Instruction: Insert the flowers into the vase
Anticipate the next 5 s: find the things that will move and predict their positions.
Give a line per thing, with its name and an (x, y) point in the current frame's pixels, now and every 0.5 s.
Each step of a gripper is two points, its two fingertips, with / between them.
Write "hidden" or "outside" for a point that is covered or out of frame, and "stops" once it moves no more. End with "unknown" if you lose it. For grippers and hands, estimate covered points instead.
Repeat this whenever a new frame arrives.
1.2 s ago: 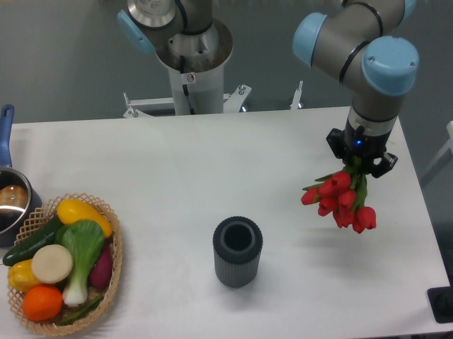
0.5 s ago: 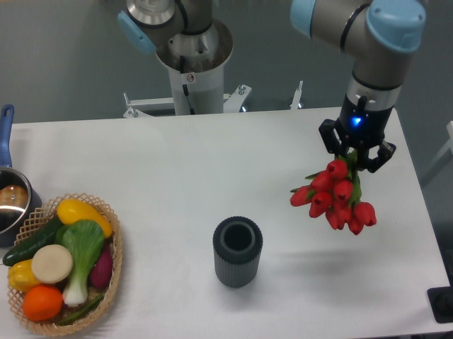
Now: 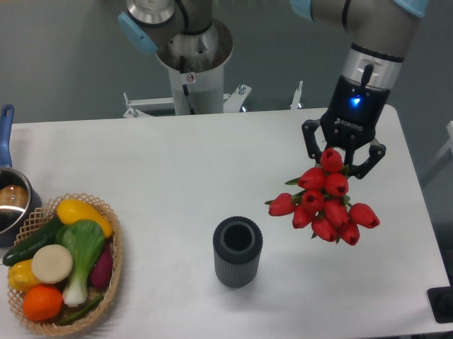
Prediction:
red tulip bouquet: (326, 196) (308, 188) (297, 181) (283, 192) (268, 207) (253, 223) (246, 231) (236, 237) (237, 242) (276, 237) (274, 237)
dark ribbed vase: (237, 252) (237, 252) (237, 252) (237, 252) (237, 252) (237, 252) (237, 252) (236, 251) (235, 250) (246, 259) (249, 273)
gripper: (324, 186)/(324, 186) (293, 192)/(293, 192) (284, 184)/(284, 184) (264, 201)/(264, 201) (256, 220)/(256, 220) (247, 225)/(247, 225) (239, 230)/(239, 230) (232, 236)/(230, 234) (243, 247)/(218, 224) (281, 239)/(242, 210) (278, 229)/(238, 202)

